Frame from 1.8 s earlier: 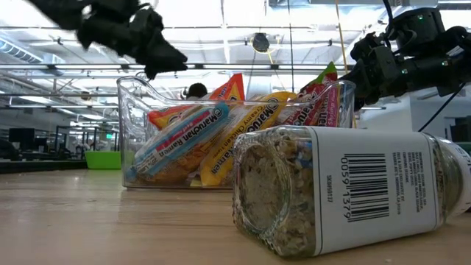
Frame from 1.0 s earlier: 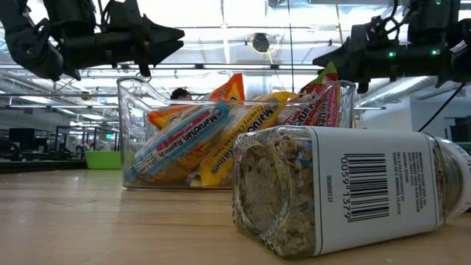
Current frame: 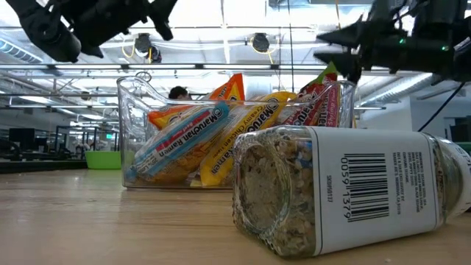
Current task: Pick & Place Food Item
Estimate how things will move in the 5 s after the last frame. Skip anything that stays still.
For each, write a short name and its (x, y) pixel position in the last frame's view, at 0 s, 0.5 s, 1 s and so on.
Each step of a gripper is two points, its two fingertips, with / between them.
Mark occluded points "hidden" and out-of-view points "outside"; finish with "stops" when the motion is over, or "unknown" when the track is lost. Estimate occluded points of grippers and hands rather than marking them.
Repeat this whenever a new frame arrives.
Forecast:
robot's right gripper: (314, 44)/(313, 59) (309, 39)/(299, 50) (379, 15)/(351, 27) (416, 85)/(382, 91) outside/(440, 116) outside/(446, 112) outside/(453, 124) outside/(448, 158) outside/(450, 184) outside/(451, 194) outside/(455, 211)

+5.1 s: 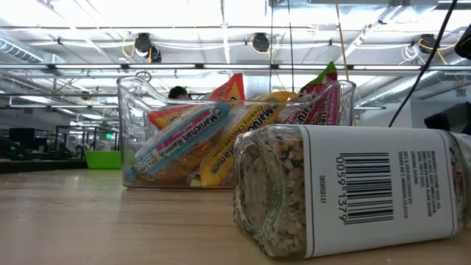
white-label seasoning jar: (361, 189) (372, 191) stops
green-label spice jar: hidden hidden hidden hidden hidden hidden hidden hidden (397, 57) (339, 14) (304, 33)
robot's right gripper: outside/(457, 213) outside/(470, 227) outside/(467, 212) outside/(457, 213) outside/(437, 199) outside/(422, 185) outside/(423, 176) outside/(436, 160) (450, 53)/(409, 70) (380, 1)/(357, 18) (334, 32)/(322, 40)

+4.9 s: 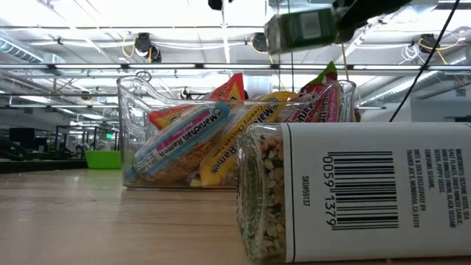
green-label spice jar: (308, 29) (291, 47) (280, 49) (277, 45) (275, 43) (276, 42) (281, 34) (286, 25) (290, 18) (292, 13) (292, 14)
robot's left gripper: outside (278, 15)/outside (271, 41)/(287, 29) (271, 48)/(285, 34) (269, 50)/(277, 44) (269, 50)/(276, 46) (277, 36)/(283, 32) (278, 32)/(285, 28) (280, 29)/(287, 25) (288, 17)/(294, 11) (286, 21)/(292, 15)
robot's right gripper: (341, 24)/(327, 34) (316, 45)/(308, 50) (306, 42)/(297, 46) (297, 39)/(290, 42) (298, 38)/(290, 41) (297, 33)/(287, 37) (311, 10)/(297, 22) (318, 2)/(302, 17) outside/(303, 13) outside/(294, 15) outside/(294, 10)

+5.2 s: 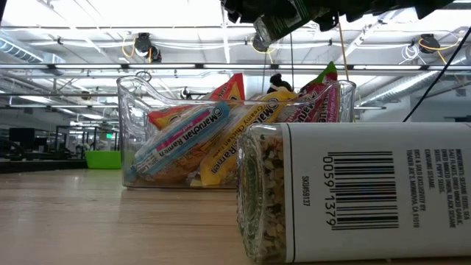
green-label spice jar: (292, 15) (284, 31) (275, 47) (267, 63) hidden hidden hidden hidden hidden hidden hidden
robot's left gripper: (286, 22)/(293, 14) (285, 17)/(296, 9) outside outside (219, 41)/(221, 36) (206, 62)/(206, 55) (206, 62)/(206, 56) (205, 68)/(205, 61) (206, 69)/(205, 62) stops
robot's right gripper: outside/(294, 9) (301, 7)/(295, 15) (305, 24)/(303, 28) (273, 50)/(272, 52) (245, 61)/(244, 65) (221, 79)/(220, 83) (219, 100)/(219, 103) (223, 112)/(222, 114) (220, 121)/(219, 122) (220, 128)/(218, 129) (218, 128)/(218, 126)

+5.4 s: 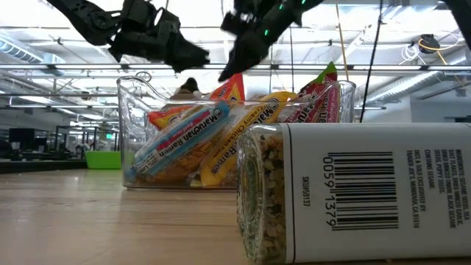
white-label seasoning jar: (375, 192) (375, 192) (375, 192) (375, 192) (375, 192) (375, 192) (375, 192) (375, 192) (367, 191) (356, 190) (346, 188)
robot's left gripper: (209, 64)/(207, 57) (214, 36)/(213, 26) (232, 0)/outside outside outside outside (348, 21)/outside (294, 83)/(336, 33) (297, 88)/(333, 52) (300, 87)/(335, 51) (304, 84)/(341, 46)
robot's right gripper: (222, 85)/(220, 86) (260, 55)/(259, 63) (293, 40)/(286, 47) outside/(308, 1) outside outside/(442, 41) outside/(399, 124) outside/(414, 130) (464, 137)/(366, 153) (468, 173)/(369, 174) outside/(370, 203)

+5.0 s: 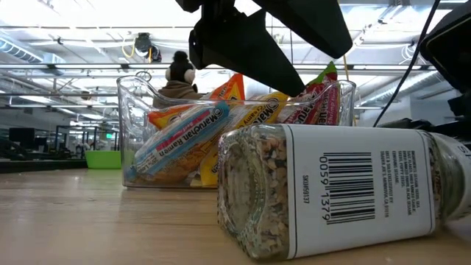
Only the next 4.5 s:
white-label seasoning jar: (346, 188) (345, 127) (344, 65) (341, 85) (354, 49) (341, 35) (329, 16) (316, 1) hidden hidden
robot's left gripper: (304, 84)/(341, 46) (303, 85)/(340, 47) (334, 22)/outside (326, 58)/(353, 37) (334, 50)/(362, 23) (341, 29)/outside (343, 26)/(367, 0) outside outside outside
robot's right gripper: outside/(370, 203) (463, 181)/(380, 179) (412, 54)/(368, 77) (380, 61)/(352, 77) (375, 16)/(349, 39) outside/(343, 22) outside/(338, 2) outside outside outside

